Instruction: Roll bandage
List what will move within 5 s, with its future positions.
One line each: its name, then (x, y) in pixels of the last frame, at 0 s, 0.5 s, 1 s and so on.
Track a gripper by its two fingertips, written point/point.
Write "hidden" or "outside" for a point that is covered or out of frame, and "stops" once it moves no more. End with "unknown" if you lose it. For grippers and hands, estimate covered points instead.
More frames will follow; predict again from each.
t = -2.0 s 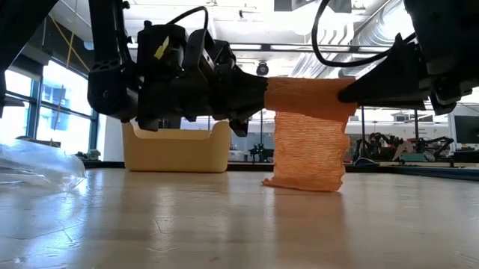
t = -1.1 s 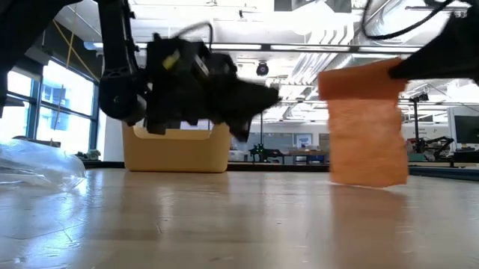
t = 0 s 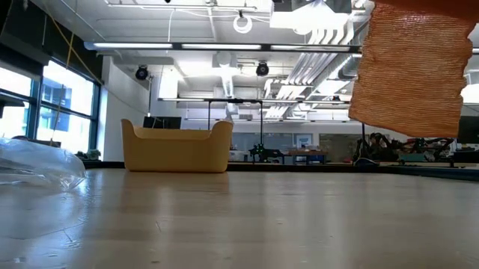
orange elastic bandage: (414, 58) (418, 57) (435, 55) (449, 52) (449, 45) (453, 36) (389, 68) (310, 129) (295, 145) (280, 160) (278, 161)
robot's left gripper: outside outside outside outside outside outside outside (285, 103)/(285, 103) (248, 135)/(248, 135) (244, 151)/(244, 151) (243, 147)/(244, 148)
robot's right gripper: outside outside outside outside outside outside outside (410, 64)/(407, 76) (278, 118)/(275, 122) (281, 208)/(281, 208) (352, 121)/(352, 121)

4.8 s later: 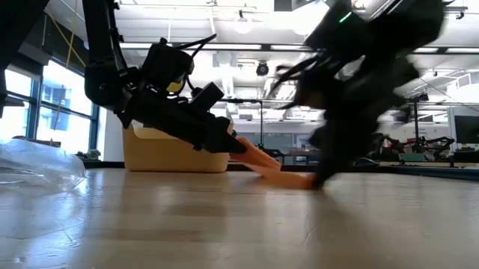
orange elastic bandage: (271, 169) (288, 149) (305, 129) (323, 109) (298, 158) (296, 167) (320, 160) (321, 103) (318, 75) (326, 59) (330, 51)
robot's left gripper: (243, 149)/(243, 149) (248, 144)/(249, 145) (255, 117)/(256, 117) (297, 35)/(297, 35) (289, 132)/(289, 132) (284, 152)/(284, 152) (287, 149)/(287, 149) (293, 127)/(293, 127) (269, 56)/(269, 55) (255, 66)/(256, 66) (260, 83)/(260, 82)
robot's right gripper: (315, 191)/(315, 192) (321, 59)/(321, 59) (287, 119)/(286, 123) outside (314, 116)/(306, 121) (296, 206)/(293, 205) (330, 166)/(330, 166) (329, 58)/(329, 58) (364, 104)/(364, 104) (419, 132)/(419, 132) outside

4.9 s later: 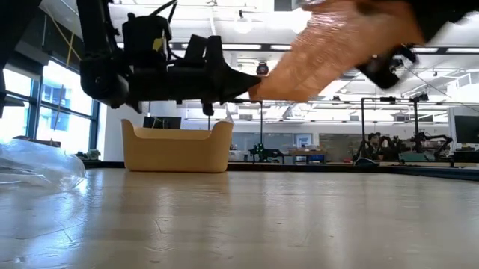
orange elastic bandage: (333, 46) (319, 68) (311, 76) (312, 67) (308, 65) (306, 56) (307, 46) (304, 46) (305, 67) (305, 54) (297, 52)
robot's left gripper: (257, 82)/(257, 82) (271, 89)/(271, 88) (277, 59)/(277, 58) (275, 44)/(275, 43) (276, 38)/(276, 37) (275, 29)/(275, 28) (273, 18)/(273, 18) (274, 20)/(274, 19) (277, 63)/(277, 51) (276, 48)/(271, 32) (274, 38)/(271, 22)
robot's right gripper: outside outside (312, 83)/(312, 83) (299, 124)/(300, 125) (315, 68)/(316, 78) (386, 39)/(373, 58) (344, 14)/(339, 32) (336, 17)/(335, 28) (341, 50)/(341, 51) (340, 20)/(340, 20) (327, 21)/(327, 21)

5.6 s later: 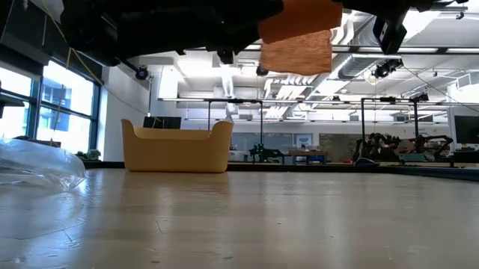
orange elastic bandage: (299, 29) (298, 22) (298, 66) (289, 23) (270, 0) (288, 1) hidden (298, 19) (297, 90) (293, 122) (290, 154)
robot's left gripper: (282, 14)/outside outside (283, 38)/(283, 36) outside outside outside outside outside (278, 104)/(278, 103) (274, 157)/(274, 156) (271, 162)/(271, 161)
robot's right gripper: (325, 9)/(325, 9) (338, 2)/(337, 6) (375, 34)/(362, 48) (339, 22)/(336, 27) outside (297, 24)/(297, 24) outside outside (299, 88)/(299, 88) (295, 147)/(295, 147) (288, 141)/(296, 142)

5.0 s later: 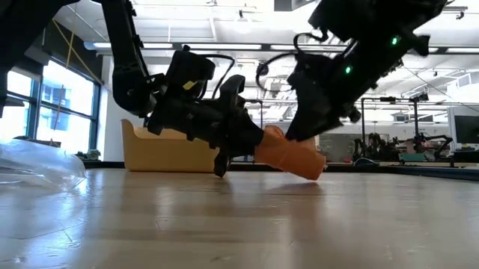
orange elastic bandage: (290, 154) (290, 161) (290, 161) (290, 160) (289, 160) (288, 161) (287, 162) (290, 161) (296, 157) (303, 157) (303, 158)
robot's left gripper: (271, 162)/(271, 161) (271, 161)/(271, 160) (276, 149)/(276, 148) (275, 154)/(275, 153) (281, 136)/(281, 135) (276, 144)/(277, 143) (274, 164)/(274, 164) (275, 164)/(275, 163) (278, 163)/(279, 162) (289, 152)/(289, 150) (286, 158)/(289, 145)
robot's right gripper: (288, 141)/(296, 142) (286, 126)/(290, 126) (291, 128)/(291, 127) (292, 130)/(295, 132) (309, 119)/(307, 124) (327, 69)/(322, 82) (295, 156)/(295, 155) (292, 194)/(292, 194) (307, 154)/(307, 154) (302, 146)/(302, 146) (301, 167)/(301, 167)

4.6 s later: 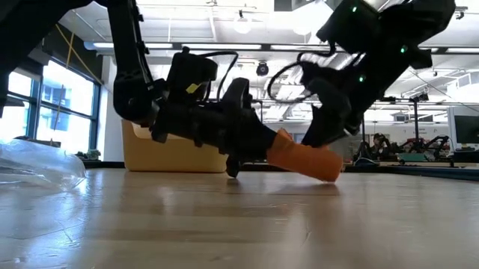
orange elastic bandage: (304, 158) (303, 158) (307, 158) (310, 158) (314, 154) (318, 152) (321, 149) (335, 141) (342, 143) (341, 161) (341, 161)
robot's left gripper: (289, 151)/(290, 148) (285, 159)/(289, 144) (286, 153)/(289, 132) (288, 151)/(290, 131) (294, 140)/(294, 133) (294, 139)/(294, 138) (294, 141)/(294, 140) (292, 141)/(293, 127) (287, 81)/(281, 56) (196, 72)/(196, 59) (53, 101)/(49, 93)
robot's right gripper: (301, 154)/(301, 154) (301, 168)/(301, 168) (311, 162)/(311, 162) (314, 163)/(314, 163) (309, 159)/(309, 159) (323, 149)/(324, 151) (323, 141)/(322, 149) (320, 164)/(320, 165) (353, 153)/(351, 155) (349, 156)/(346, 164) (309, 102)/(308, 112)

